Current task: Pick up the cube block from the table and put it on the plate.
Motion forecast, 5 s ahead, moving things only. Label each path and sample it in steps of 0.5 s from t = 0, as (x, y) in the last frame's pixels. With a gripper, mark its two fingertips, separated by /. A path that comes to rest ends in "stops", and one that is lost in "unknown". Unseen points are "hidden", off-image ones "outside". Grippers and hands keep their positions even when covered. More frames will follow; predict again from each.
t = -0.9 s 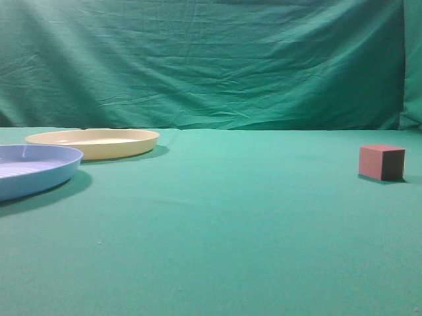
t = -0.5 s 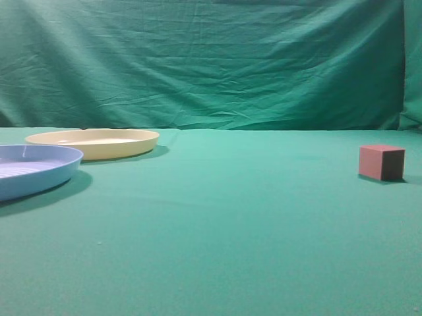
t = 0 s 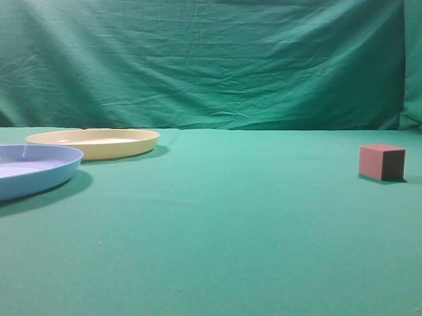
reddish-brown cube block: (382, 162) (382, 162) (382, 162) (382, 162) (382, 162) (374, 145) (300, 136) (192, 138) (92, 140) stops
robot's right gripper: outside outside outside outside (394, 141)/outside (384, 157)/(398, 156) (272, 51)/(284, 51) (106, 107)/(120, 105) (79, 117)/(119, 109) (143, 21)/(145, 22) outside

